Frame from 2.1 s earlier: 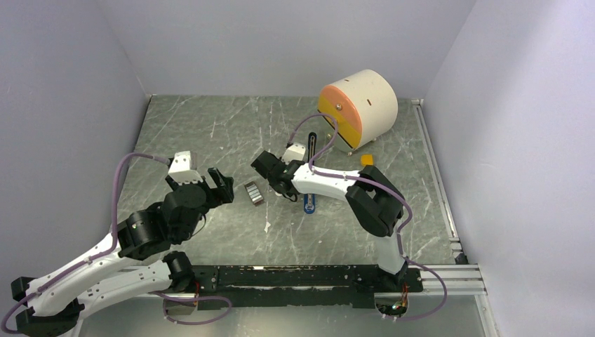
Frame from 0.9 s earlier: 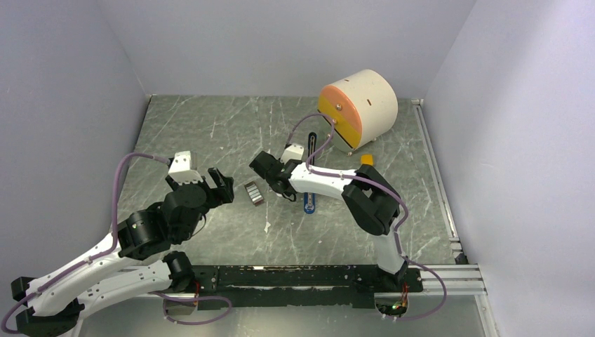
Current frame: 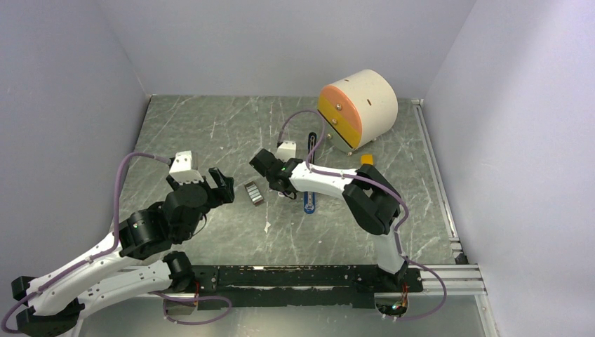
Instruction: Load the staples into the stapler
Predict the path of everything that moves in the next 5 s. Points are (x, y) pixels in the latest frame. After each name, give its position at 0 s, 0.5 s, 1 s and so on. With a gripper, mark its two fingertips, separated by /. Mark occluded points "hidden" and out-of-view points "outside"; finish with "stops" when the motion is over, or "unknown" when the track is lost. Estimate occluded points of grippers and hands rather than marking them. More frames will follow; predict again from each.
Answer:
robot's left gripper: (205, 181)/(231, 177) (205, 181)/(231, 177) (205, 181)/(231, 177) (205, 181)/(231, 177) (205, 181)/(231, 177) (205, 181)/(231, 177) (205, 181)/(231, 178) (205, 181)/(231, 178) (205, 182)/(233, 178) (229, 199)/(247, 197) (244, 208)/(265, 206)
robot's right gripper: (280, 182)/(284, 182) (281, 179)/(284, 179) (282, 180)/(285, 180) (282, 181)/(286, 182) (282, 182)/(285, 182) (282, 183)/(286, 183) (282, 185)/(285, 186) (281, 188)/(289, 188) (280, 163)/(295, 165) (277, 164)/(292, 164) (280, 166)/(289, 166)

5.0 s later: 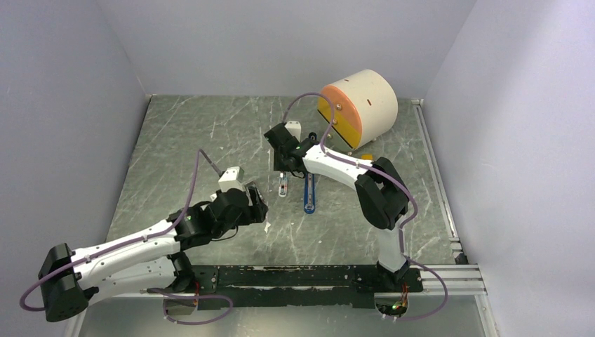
small light-blue stapler: (284, 182) (286, 187) (287, 193) (285, 200) (284, 203) (284, 203) (284, 203) (287, 205) hidden hidden hidden
robot's left gripper: (246, 208)/(266, 207) (258, 212)/(272, 210) (271, 211)/(277, 209) (275, 213)/(279, 212) (277, 213)/(279, 212) (275, 216)/(278, 214) (280, 214)/(281, 213) (283, 213)/(284, 213) (284, 213)/(284, 213) (280, 212)/(282, 212) (271, 215)/(273, 214)
robot's right gripper: (280, 166)/(289, 166) (282, 167)/(288, 167) (287, 175)/(292, 175) (282, 183)/(288, 182) (281, 185)/(286, 185) (281, 186)/(286, 185) (281, 186)/(286, 186) (285, 190)/(291, 190) (284, 203)/(290, 202) (286, 212)/(291, 210) (286, 212)/(292, 211)

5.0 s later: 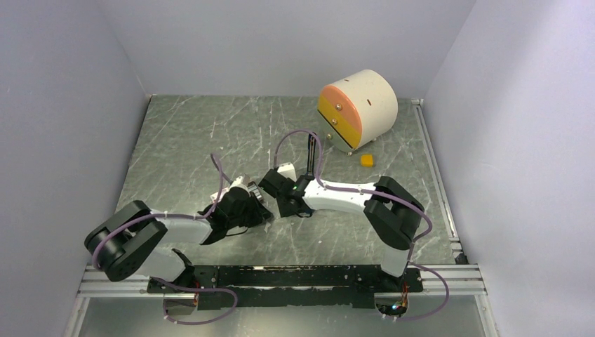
robot's left gripper: (270, 215)/(271, 215) (262, 216)/(264, 215) (255, 214)/(257, 213) (255, 214)/(257, 214) (255, 214)/(257, 214) (253, 215)/(258, 213) (246, 208)/(267, 203) (253, 202)/(271, 199) (269, 195)/(282, 194) (290, 193)/(299, 191) (304, 196)/(308, 195)
robot's right gripper: (286, 212)/(292, 211) (285, 211)/(292, 209) (282, 207)/(294, 204) (285, 205)/(291, 203) (285, 207)/(291, 206) (282, 193)/(295, 190) (296, 144)/(319, 144) (305, 133)/(322, 132) (307, 134)/(314, 133) (312, 137)/(319, 137) (312, 138)/(319, 138)

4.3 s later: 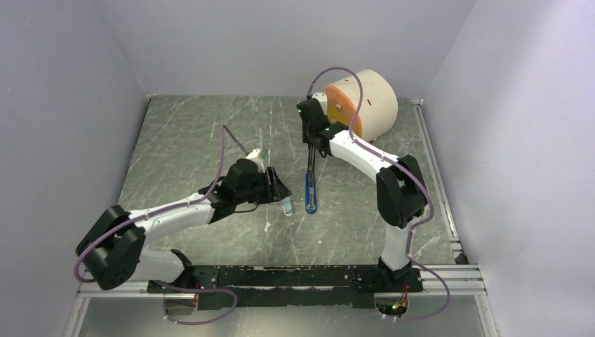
large blue and black stapler: (311, 177) (312, 180) (314, 183) (316, 185) (317, 190) (318, 192) (318, 194) (318, 195) (317, 195) (316, 193) (317, 189)
robot's left gripper: (280, 194)/(290, 193) (297, 196)/(303, 195) (307, 195)/(311, 194) (309, 193)/(311, 193) (311, 193)/(312, 192) (311, 191)/(313, 190) (312, 190)/(313, 190) (312, 189)/(313, 189) (312, 188)/(313, 188) (312, 183)/(313, 183) (314, 183)/(315, 183)
robot's right gripper: (310, 135)/(317, 135) (312, 138)/(319, 138) (312, 138)/(319, 138) (314, 143)/(321, 144) (313, 149)/(320, 149) (316, 152)/(323, 153) (316, 154)/(323, 155) (318, 158)/(325, 159) (317, 163)/(324, 164) (317, 176)/(324, 177) (318, 193)/(325, 193)

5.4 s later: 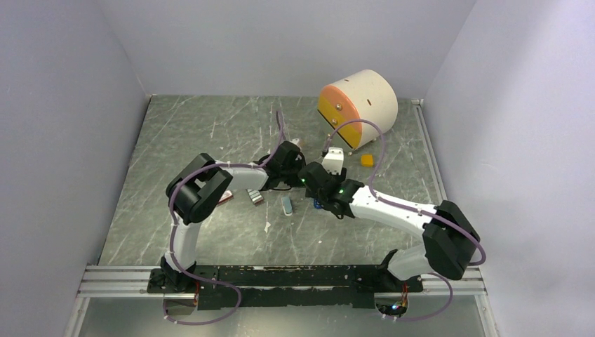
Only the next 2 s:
robot's left gripper: (310, 186)/(312, 185) (302, 190)/(304, 190) (293, 189)/(295, 189) (280, 175)/(291, 176) (218, 163)/(246, 163)
robot's right gripper: (313, 186)/(331, 187) (318, 197)/(326, 197) (317, 197)/(324, 197) (313, 179)/(336, 181) (355, 153)/(385, 162)

